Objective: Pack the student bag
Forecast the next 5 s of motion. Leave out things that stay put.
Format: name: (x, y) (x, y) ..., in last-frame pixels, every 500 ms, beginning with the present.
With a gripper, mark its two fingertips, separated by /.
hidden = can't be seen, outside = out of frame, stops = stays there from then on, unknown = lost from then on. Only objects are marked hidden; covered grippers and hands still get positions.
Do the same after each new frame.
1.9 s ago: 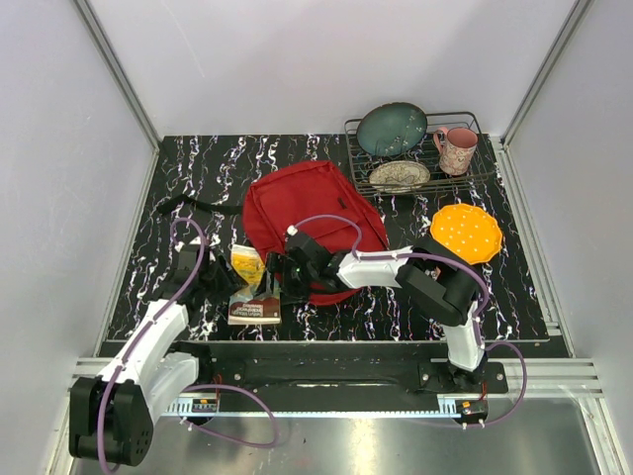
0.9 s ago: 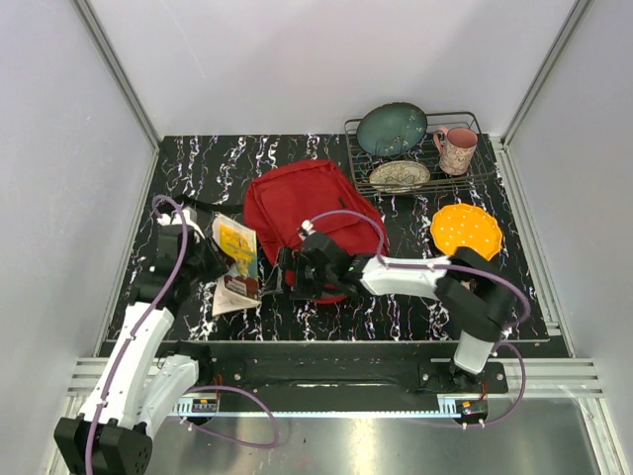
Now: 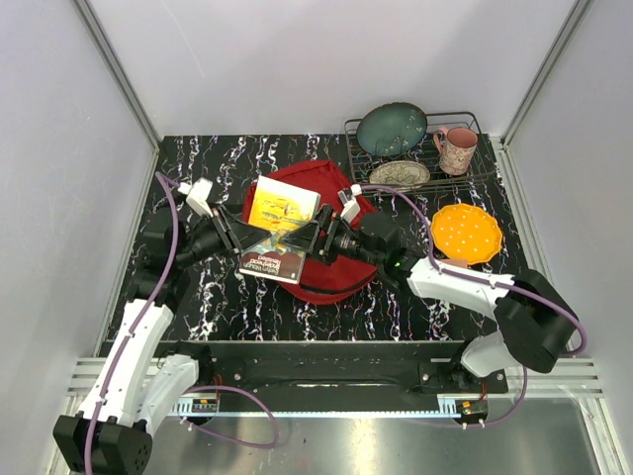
yellow illustrated paperback book: (280, 231) (286, 237) (299, 250) (295, 250) (288, 251) (281, 252) (276, 233) (282, 230) (291, 231) (292, 230) (356, 224)
left gripper: (271, 233)/(266, 238) (278, 234)/(274, 238) (275, 226)/(269, 234) (285, 217)/(279, 224) (285, 216)/(280, 221) (281, 217)/(277, 221) (260, 202)/(256, 207) (264, 201)/(260, 206) (272, 202)/(268, 207) (272, 202)/(268, 207) (279, 192)/(266, 212)
right gripper: (281, 239)/(293, 249) (286, 245)/(291, 251) (297, 256)/(301, 261) (293, 258)/(297, 262) (291, 255)/(299, 261) (290, 251)/(303, 260) (317, 251)/(340, 267) (308, 244)/(327, 263) (299, 239)/(322, 263) (295, 244)/(308, 256) (354, 243)/(361, 251)

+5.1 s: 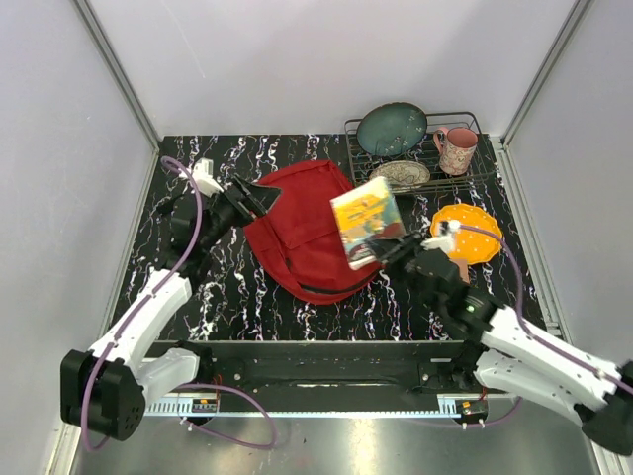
yellow illustrated paperback book: (369, 223) (462, 247) (484, 255) (482, 260) (478, 262) (470, 262) (432, 252) (357, 259) (340, 245) hidden hidden
left gripper: (281, 190)/(265, 213) (341, 224)/(350, 257) (382, 246)/(377, 277) (390, 255)/(380, 279) (383, 256)/(374, 272) (375, 252)/(370, 258) (332, 217)/(327, 222) (324, 211)/(319, 217) (327, 211)/(322, 218) (326, 215)/(322, 222) (325, 220)/(320, 227)
right gripper: (366, 242)/(372, 250) (449, 264)/(452, 274) (473, 276)/(473, 286) (471, 279)/(470, 289) (467, 280)/(467, 290) (460, 280)/(461, 290) (429, 272)/(432, 281) (363, 272)/(368, 280) (340, 255)/(346, 262) (329, 239)/(334, 247) (319, 226)/(324, 235)

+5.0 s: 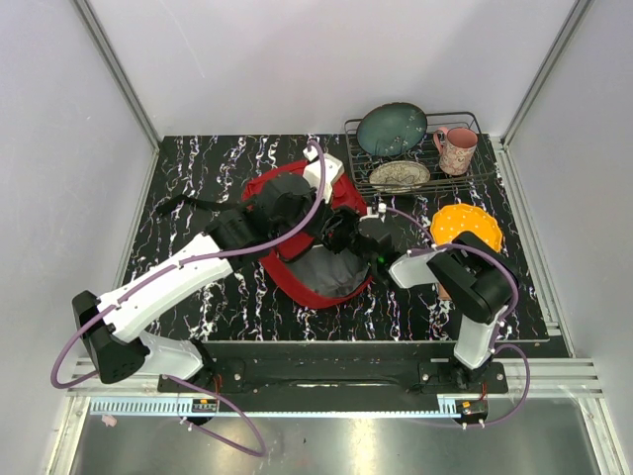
left gripper: (325, 220)/(320, 227) (321, 224)/(316, 230) (319, 225)/(314, 231) (318, 224)/(313, 231) (318, 224)/(313, 231) (317, 235)/(312, 244) (301, 223)/(303, 241) (286, 211)/(295, 237) (270, 199)/(286, 234) (276, 222)/(279, 230) (268, 222)/(265, 227)
right gripper: (319, 227)/(324, 235) (319, 224)/(325, 238) (324, 232)/(329, 247) (333, 247)/(335, 260) (315, 233)/(320, 242) (334, 248)/(348, 264) (338, 253)/(353, 268) (342, 259)/(358, 272) (346, 264)/(362, 275) (344, 267)/(357, 275) (347, 248)/(352, 253)

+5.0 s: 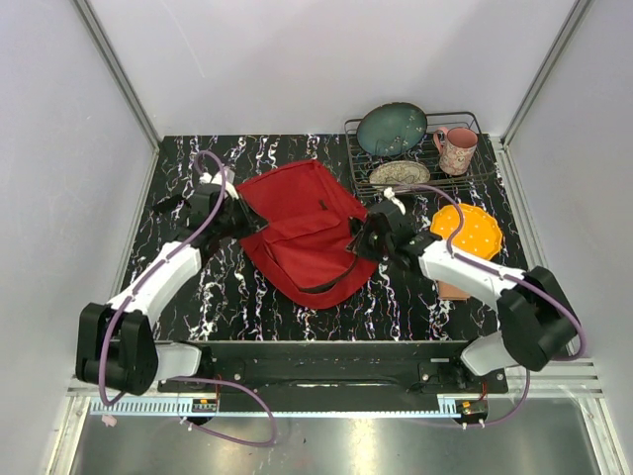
left gripper: (267, 222)/(264, 227) (269, 243)/(266, 248) (273, 243)/(270, 247) (277, 242)/(274, 246) stops
right gripper: (347, 246)/(352, 251) (338, 227)/(349, 233) (320, 253)/(333, 260) (301, 280)/(317, 288) (284, 269)/(295, 278) (286, 270)/(294, 280) (282, 267)/(289, 275) (283, 270)/(288, 276) (286, 274)/(290, 278) (289, 277)/(293, 280) (307, 282)/(311, 285)

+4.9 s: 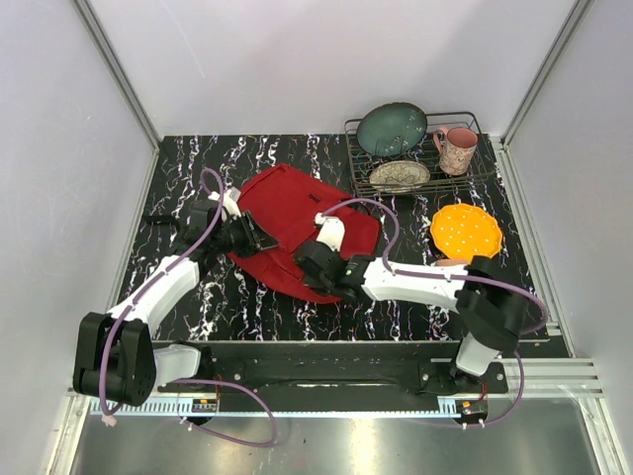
red backpack: (304, 233) (307, 232) (305, 232) (305, 231) (302, 229) (287, 229) (281, 229) (296, 238) stops
left gripper: (278, 242)/(275, 246) (279, 242)/(276, 246) (242, 229)/(279, 256) (252, 256)/(278, 276) (273, 267)/(269, 273) (252, 264)/(248, 269) (245, 245)/(228, 259) (264, 225)/(291, 259) (246, 211)/(277, 245) (321, 255)/(331, 292) (338, 260)/(340, 293)
right gripper: (305, 282)/(309, 285) (324, 279)/(327, 282) (323, 279)/(326, 282) (324, 278)/(327, 281) (326, 276)/(329, 279) (331, 274)/(334, 278) (332, 273)/(335, 277) (329, 265)/(335, 284) (340, 264)/(348, 288) (354, 262)/(362, 287) (358, 264)/(365, 287)

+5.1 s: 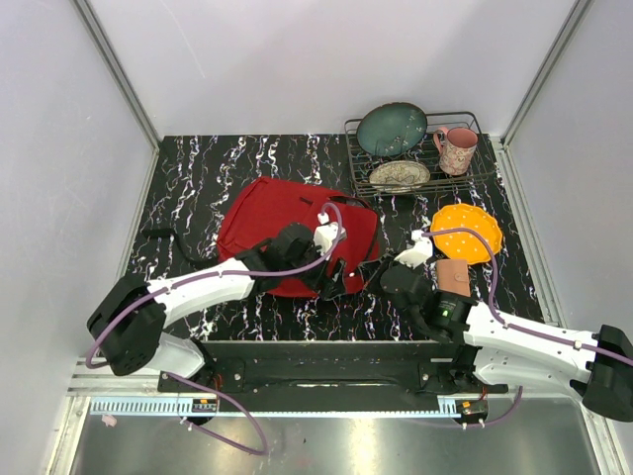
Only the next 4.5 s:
red backpack: (298, 237) (298, 237) (298, 237) (296, 238) (293, 239) (285, 241) (284, 244) stops
left gripper: (342, 260)/(342, 293) (337, 278)/(338, 284) (337, 278)/(338, 284) (332, 279)/(332, 286) (321, 277)/(322, 286) (290, 260)/(298, 282) (302, 248)/(315, 276) (317, 261)/(327, 282) (329, 281)/(332, 292) (320, 299)/(320, 306)
right gripper: (359, 264)/(365, 287) (360, 265)/(365, 288) (350, 269)/(355, 285) (355, 268)/(359, 276) (359, 265)/(362, 270) (356, 261)/(360, 269) (354, 262)/(358, 269) (357, 263)/(361, 270) (363, 265)/(366, 270) (366, 258)/(368, 264)

